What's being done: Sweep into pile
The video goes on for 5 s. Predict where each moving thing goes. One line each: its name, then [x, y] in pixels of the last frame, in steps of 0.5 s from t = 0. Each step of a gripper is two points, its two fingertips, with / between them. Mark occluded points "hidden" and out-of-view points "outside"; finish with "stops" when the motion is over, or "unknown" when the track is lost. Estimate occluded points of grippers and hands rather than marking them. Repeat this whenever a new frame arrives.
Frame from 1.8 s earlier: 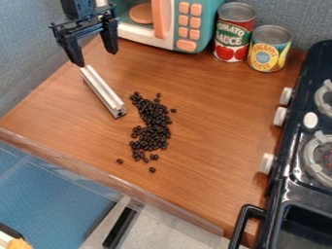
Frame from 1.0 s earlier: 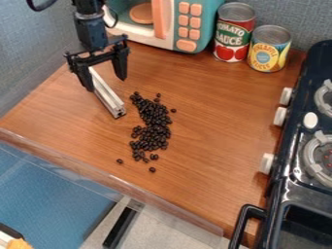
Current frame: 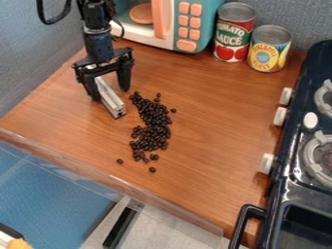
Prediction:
silver aluminum bar: [103, 91] [99, 77] [95, 62] [100, 94] [104, 126] [108, 145] [111, 155] [114, 161] [120, 154] [126, 145] [134, 130]
dark coffee beans: [151, 126] [151, 126] [151, 126] [151, 126] [151, 126] [151, 126] [151, 126] [151, 126] [151, 125] [152, 124] [156, 118]
black robot gripper: [97, 99]/[126, 90] [93, 86]/[116, 77] [89, 72]/[106, 63] [95, 105]/[112, 94] [102, 137]/[117, 126] [107, 156]/[122, 144] [111, 167]/[126, 154] [116, 174]/[131, 160] [122, 165]/[135, 151] [129, 156]/[141, 141] [139, 142]/[148, 126]

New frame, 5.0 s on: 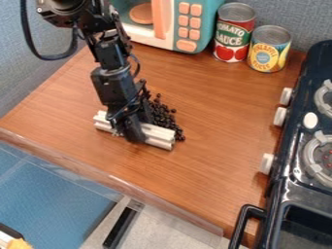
silver aluminum bar: [134, 130] [140, 115] [144, 106] [144, 103] [126, 104] [138, 120] [149, 136] [157, 140] [163, 137] [166, 131] [161, 116]
dark coffee beans: [156, 118] [161, 108] [165, 103] [166, 100] [166, 100] [166, 100] [166, 100] [166, 100] [166, 100] [166, 98] [164, 94]
black robot gripper: [139, 142]/[148, 126] [144, 126]/[153, 111] [148, 117]/[156, 101] [148, 114]/[156, 99] [131, 114]/[139, 100] [145, 131]/[150, 116] [158, 148]/[161, 133] [167, 153]/[167, 137] [172, 150]/[170, 133] [174, 144]/[171, 127] [170, 127]/[166, 111]

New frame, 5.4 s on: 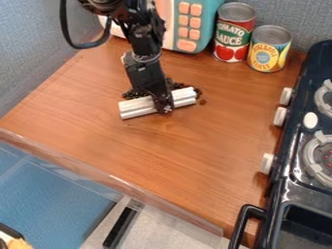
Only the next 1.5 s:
silver aluminum bar: [158, 103] [151, 105] [146, 109] [143, 112]
black robot gripper: [166, 113]/[162, 99] [158, 115]/[155, 100] [153, 119]/[151, 104] [149, 122]/[150, 107]

